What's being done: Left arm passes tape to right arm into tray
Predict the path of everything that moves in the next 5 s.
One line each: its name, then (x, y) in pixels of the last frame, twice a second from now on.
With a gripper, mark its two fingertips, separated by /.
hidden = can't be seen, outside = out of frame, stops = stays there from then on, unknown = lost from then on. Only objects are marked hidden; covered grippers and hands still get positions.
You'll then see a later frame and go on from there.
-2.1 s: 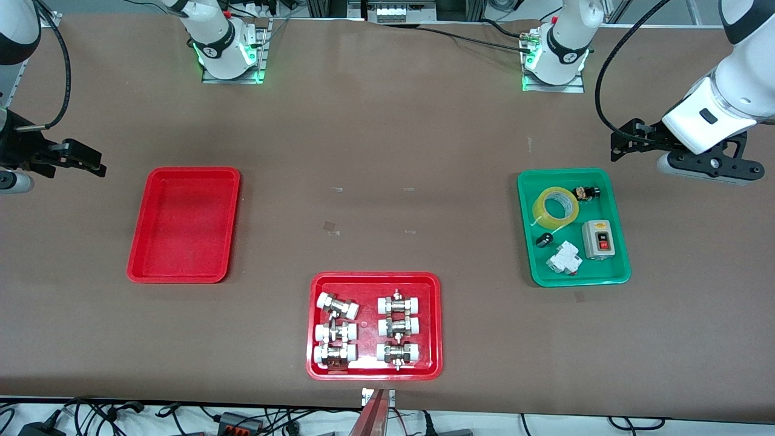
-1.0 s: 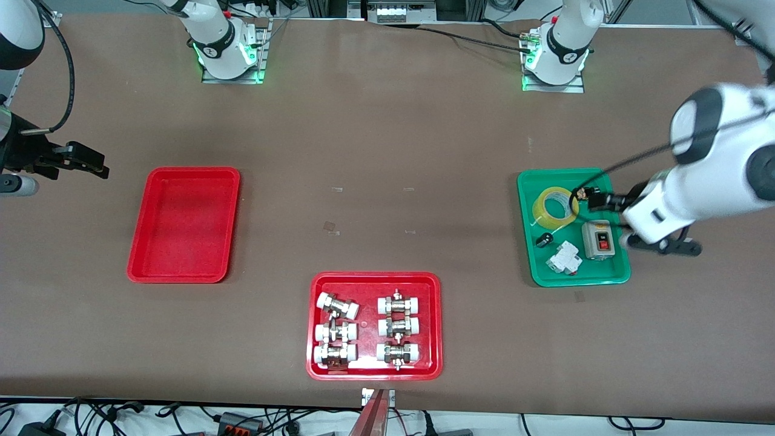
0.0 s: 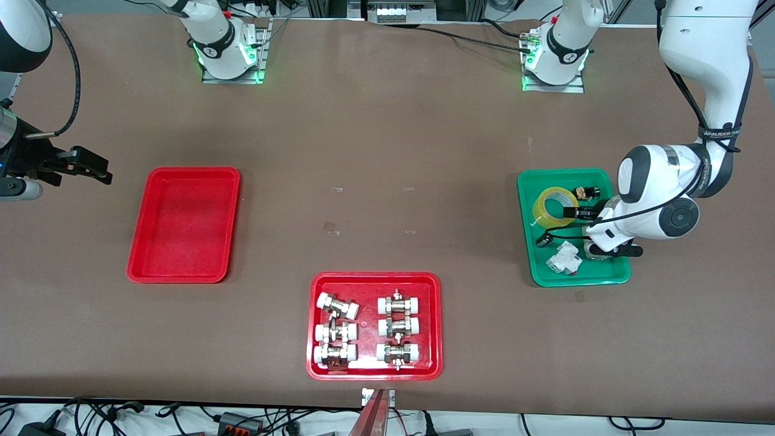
yellow tape roll: (556, 207) (556, 207) (556, 207) (556, 207) (555, 206) (559, 203) (543, 203) (475, 213) (394, 229) (355, 237) (335, 232)
robot's left gripper: (566, 213)/(598, 214) (560, 207)/(591, 205) (559, 204)/(589, 200) (561, 202)/(581, 199) (566, 201)/(573, 200) (575, 199)/(583, 198) (562, 202)/(570, 202) (488, 201)/(496, 200) (404, 223)/(411, 222) (364, 230)/(370, 229) (346, 226)/(353, 225)
robot's right gripper: (61, 182)/(107, 180) (61, 182)/(107, 180) (61, 182)/(107, 180) (61, 182)/(107, 180) (74, 186)/(119, 184) (90, 192)/(133, 189) (93, 188)/(136, 185) (126, 187)/(163, 183) (184, 203)/(214, 197) (241, 221)/(262, 208) (291, 230)/(314, 210)

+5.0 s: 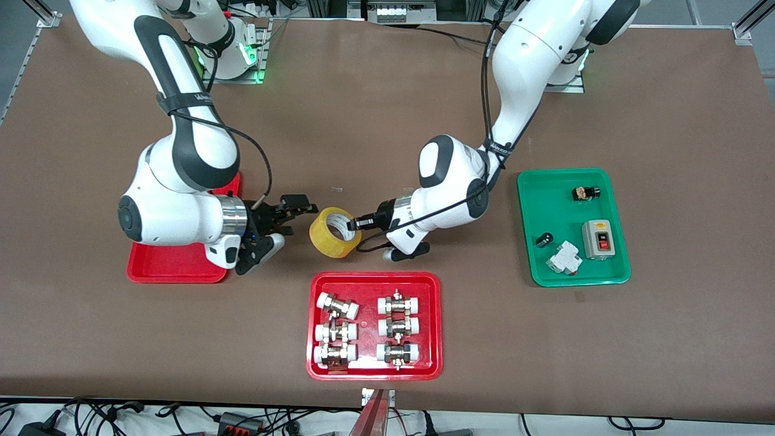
yellow tape roll: (335, 233) (325, 229) (320, 228) (321, 228) (321, 229) (323, 231) (271, 230) (211, 227) (181, 216) (188, 214) (189, 212)
robot's left gripper: (347, 227)/(353, 226) (334, 222)/(340, 222) (333, 223)/(340, 222) (334, 223)/(340, 223) (333, 223)/(340, 223) (337, 235)/(356, 234) (444, 253)/(478, 253) (567, 218)/(609, 219) (571, 183)/(614, 184) (622, 171)/(671, 170) (608, 164)/(655, 165)
robot's right gripper: (290, 230)/(313, 210) (299, 243)/(321, 221) (305, 241)/(325, 220) (302, 235)/(321, 215) (307, 231)/(318, 219) (308, 233)/(319, 222) (283, 239)/(295, 229) (206, 239)/(215, 234) (167, 212)/(172, 212) (176, 211)/(181, 211) (177, 210)/(181, 209)

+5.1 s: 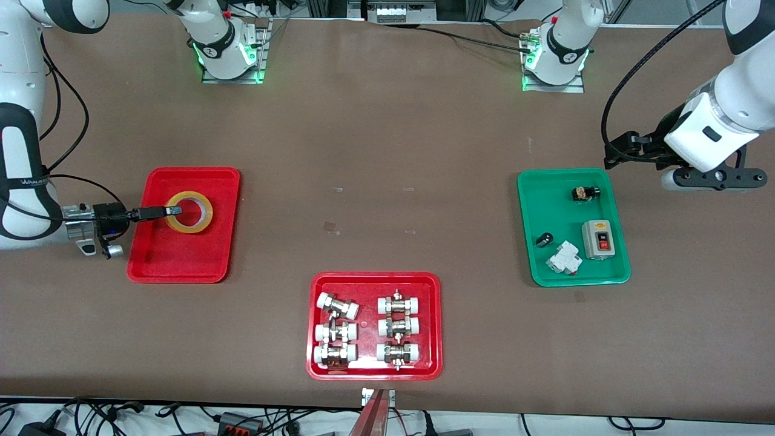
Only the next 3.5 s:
robot's right gripper: (177, 210)/(181, 209) (176, 210)/(188, 206) (164, 216)/(183, 207) (117, 218)/(144, 209) (89, 198)/(130, 196) (54, 201)/(100, 201) (39, 218)/(88, 220) (33, 213)/(83, 215)

